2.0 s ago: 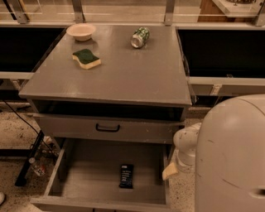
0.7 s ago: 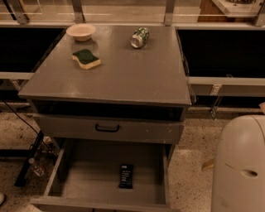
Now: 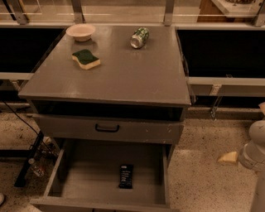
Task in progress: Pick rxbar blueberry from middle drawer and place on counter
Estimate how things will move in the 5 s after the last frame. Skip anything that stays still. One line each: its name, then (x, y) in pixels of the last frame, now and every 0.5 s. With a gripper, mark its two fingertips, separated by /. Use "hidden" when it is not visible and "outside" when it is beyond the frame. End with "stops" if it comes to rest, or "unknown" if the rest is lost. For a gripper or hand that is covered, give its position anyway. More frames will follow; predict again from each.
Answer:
robot gripper with yellow fingers: (218, 160)/(219, 163) (235, 155)/(236, 159) (247, 160)/(247, 163) (254, 168)/(253, 170) (254, 173)/(253, 174) (244, 178)/(244, 180) (234, 183)/(234, 185) (232, 183)/(233, 185) (231, 182)/(231, 184) (220, 182)/(220, 184) (210, 182)/(208, 184)

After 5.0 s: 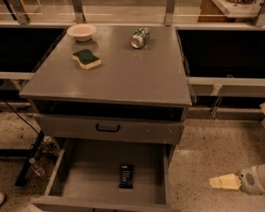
robot gripper with yellow fingers: (210, 182)/(208, 184) (208, 185)/(207, 187) (205, 188)/(205, 190) (198, 189)/(199, 191) (183, 184)/(184, 186) (168, 180)/(169, 181) (160, 179)/(162, 181) (156, 181)/(158, 182) (152, 182)/(154, 184) (149, 178)/(150, 179) (142, 171)/(144, 172)

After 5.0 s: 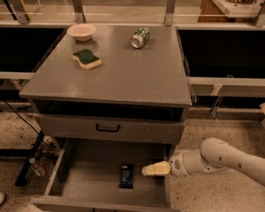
robot gripper with yellow fingers: (142, 171)/(144, 172) (135, 172)/(137, 173) (129, 173)/(130, 174) (125, 173)/(126, 175) (126, 173)/(127, 174) (116, 172)/(118, 173) (112, 171)/(113, 173) (128, 166)/(129, 168) (131, 165)/(131, 167) (127, 166)/(127, 167) (124, 166)/(123, 168)

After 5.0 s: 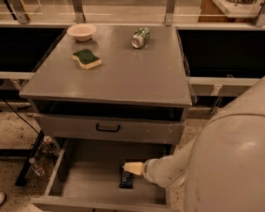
robot gripper with yellow fingers: (124, 166)/(123, 168) (118, 165)/(119, 167) (112, 164)/(114, 166) (107, 161)/(110, 164) (105, 163)/(112, 165) (104, 165)/(115, 166) (102, 167)/(118, 168) (102, 169)/(121, 170) (102, 171)/(123, 172) (102, 172)/(125, 174) (106, 173)/(123, 174)

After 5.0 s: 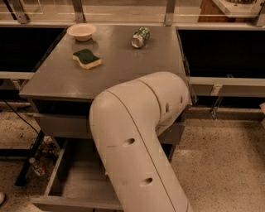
dark blue snack bar: hidden (118, 178) (117, 178) (117, 178) (117, 178) (123, 176) (126, 174) (129, 172) (137, 169) (150, 166) (168, 164)
robot gripper with yellow fingers: (106, 173)/(123, 174) (112, 174)/(122, 175) (114, 175)/(121, 176) (114, 175)/(121, 176) (115, 175)/(121, 176) (122, 172)/(126, 175) (124, 170)/(128, 173) (128, 169)/(132, 171) (136, 166)/(140, 169) (149, 163)/(153, 166) (166, 161)/(170, 164)

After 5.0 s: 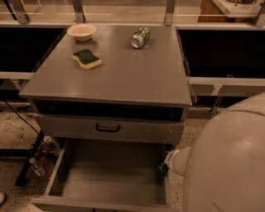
dark blue snack bar: (168, 164) (170, 164) (179, 166) (186, 167) (188, 160) (193, 149) (198, 141) (203, 134) (207, 124) (211, 114) (219, 91)
robot gripper with yellow fingers: (166, 161)/(170, 164) (169, 162)/(173, 165) (179, 164)/(181, 166) (187, 166)/(189, 168) (189, 159)/(191, 161) (193, 148)/(195, 151) (199, 141)/(200, 143) (203, 134)/(205, 137) (208, 125)/(209, 127) (212, 115)/(213, 117) (220, 91)/(221, 94)

